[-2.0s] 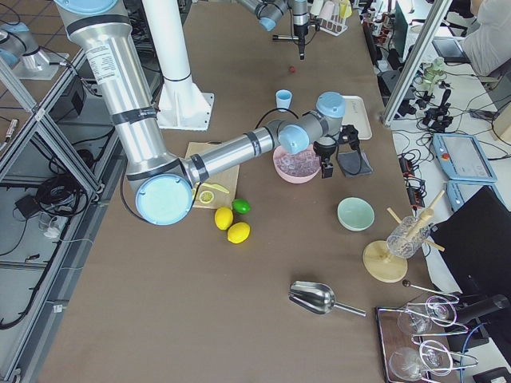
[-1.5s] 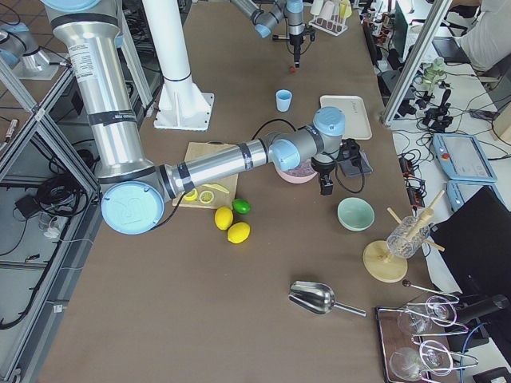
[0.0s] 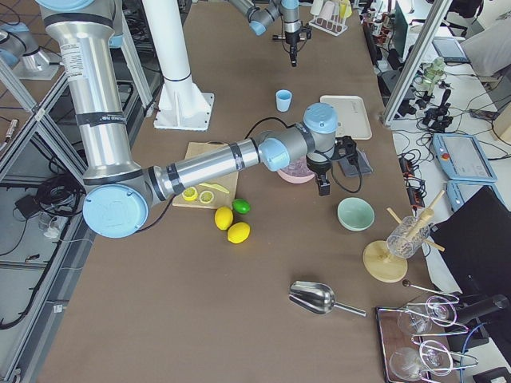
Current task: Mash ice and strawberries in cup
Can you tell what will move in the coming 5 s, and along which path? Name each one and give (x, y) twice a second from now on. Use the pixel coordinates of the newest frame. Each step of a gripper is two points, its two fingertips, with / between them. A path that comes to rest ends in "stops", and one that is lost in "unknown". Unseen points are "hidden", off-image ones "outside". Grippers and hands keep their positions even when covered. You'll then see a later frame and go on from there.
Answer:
small red strawberry: (294, 65) (293, 68) (293, 71) (289, 83) (287, 92) hidden hidden hidden hidden hidden hidden
robot's left gripper: (293, 64)/(293, 66) (294, 61)/(294, 64) (292, 71)/(292, 74) (288, 86)/(287, 89) (286, 90)/(286, 94) (294, 77)/(293, 85) (317, 41)/(317, 50) (312, 25)/(312, 33) (301, 25)/(301, 33) (299, 27)/(298, 35) (297, 31)/(296, 39)
robot's right gripper: (315, 171)/(322, 193) (314, 172)/(321, 195) (313, 173)/(319, 195) (313, 174)/(319, 196) (313, 175)/(319, 197) (312, 173)/(319, 195) (310, 173)/(317, 194) (309, 180)/(315, 202) (303, 187)/(309, 209) stops

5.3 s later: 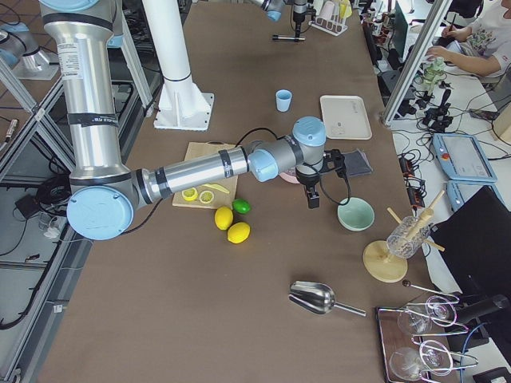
metal muddler with black tip: (288, 37) (293, 36) (298, 36) (301, 42) (303, 47) (301, 57) (298, 67) (298, 71) (298, 72) (298, 74) (297, 77)
robot's left gripper: (296, 34)/(295, 41) (296, 38)/(296, 40) (307, 34)/(307, 37) (328, 22)/(328, 23) (317, 35)/(317, 36) (307, 58)/(306, 60) (305, 62)/(305, 64) (303, 68)/(303, 70) (302, 69)/(302, 71) (306, 65)/(305, 67) (302, 73)/(301, 75)
robot's right gripper: (305, 184)/(311, 206) (304, 184)/(311, 206) (302, 182)/(309, 205) (299, 188)/(305, 210) (289, 191)/(294, 213) (286, 192)/(292, 215) (285, 192)/(290, 215) stops

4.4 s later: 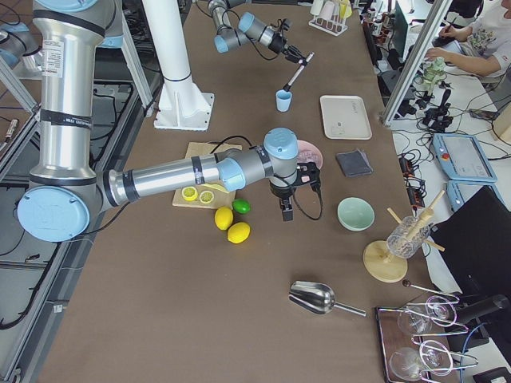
metal muddler with black tip: (299, 73) (297, 76) (298, 76) (320, 39) (316, 31) (302, 34) (294, 36) stops
robot's left gripper: (306, 63)/(306, 65) (302, 72)/(302, 74) (310, 64)/(309, 66) (338, 21)/(338, 22) (332, 12)/(333, 13) (309, 32)/(309, 34) (299, 37)/(299, 39) (304, 26)/(304, 33) outside outside outside
robot's right gripper: (282, 195)/(287, 218) (283, 195)/(287, 218) (284, 194)/(289, 217) (283, 194)/(288, 218) (284, 194)/(289, 217) (285, 194)/(290, 217) (287, 191)/(292, 214) (287, 192)/(292, 215) (283, 198)/(287, 221) (287, 195)/(291, 219) (305, 186)/(312, 210)

